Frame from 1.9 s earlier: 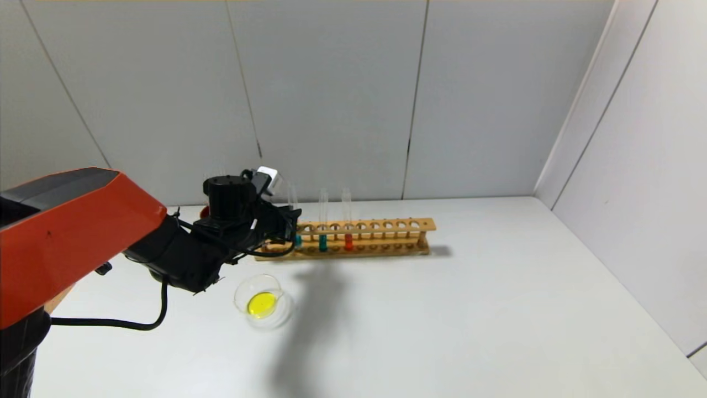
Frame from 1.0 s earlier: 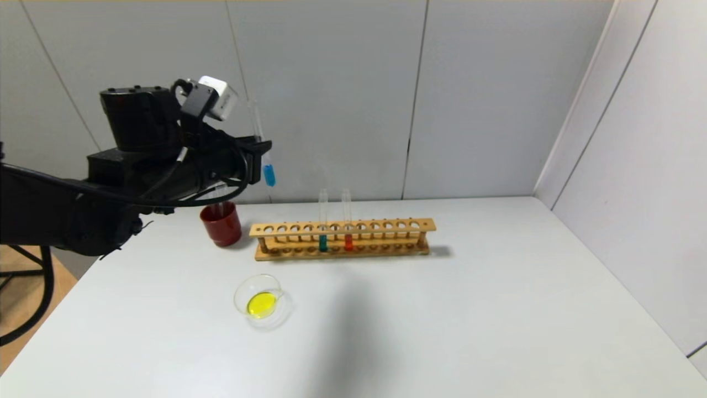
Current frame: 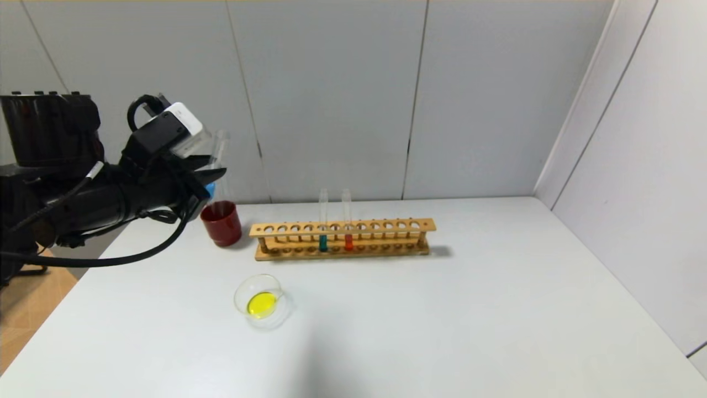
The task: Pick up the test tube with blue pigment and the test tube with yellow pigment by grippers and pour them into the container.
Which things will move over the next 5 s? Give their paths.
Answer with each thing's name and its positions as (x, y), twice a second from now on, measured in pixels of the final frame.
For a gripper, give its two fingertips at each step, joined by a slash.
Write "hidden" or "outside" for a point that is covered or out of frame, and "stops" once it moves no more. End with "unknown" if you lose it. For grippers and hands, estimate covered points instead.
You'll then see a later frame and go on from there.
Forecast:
test tube with blue pigment: (215, 166) (202, 169) (192, 173) (196, 181) (200, 189) (203, 197) (205, 205) (206, 210) (210, 215) (213, 219) (216, 223)
robot's left gripper: (213, 157)/(220, 164) (203, 170)/(209, 177) (194, 163)/(199, 170) (198, 167)/(204, 174) (204, 182)/(208, 190) (204, 188)/(208, 196) (204, 198)/(207, 206) (205, 203)/(208, 211) (208, 208)/(210, 216) (215, 214)/(217, 222) (216, 215)/(217, 223)

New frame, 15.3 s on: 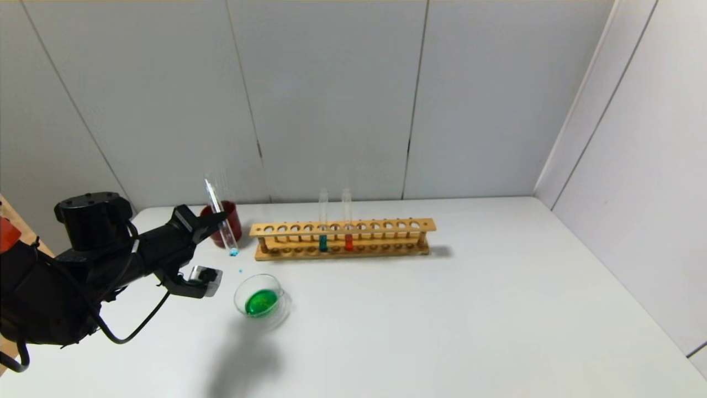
test tube with blue pigment: (221, 218) (221, 215) (219, 211) (217, 208) (216, 205) (211, 202) (176, 191) (140, 176) (136, 167) (154, 163) (188, 165)
robot's left gripper: (224, 215)/(222, 219) (223, 213)/(221, 218) (222, 210)/(220, 215) (221, 207)/(218, 212) (219, 203)/(216, 207) (218, 201)/(215, 205) (173, 187)/(173, 194) (124, 161)/(132, 167) (129, 162)/(139, 165) (147, 153)/(156, 154) (181, 157)/(189, 157)

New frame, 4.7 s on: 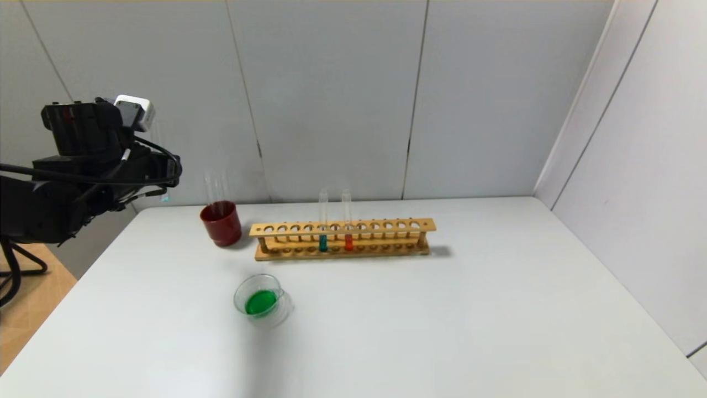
test tube with blue pigment: (160, 160) (202, 168) (210, 181) (212, 189) (213, 196) (215, 206) stops
robot's left gripper: (155, 152)/(164, 153) (194, 158)/(201, 158) (202, 165)/(209, 165) (201, 172)/(208, 172) (201, 176)/(208, 175) (190, 177)/(220, 176) (153, 149)/(206, 147) (16, 164)/(104, 163) outside outside outside

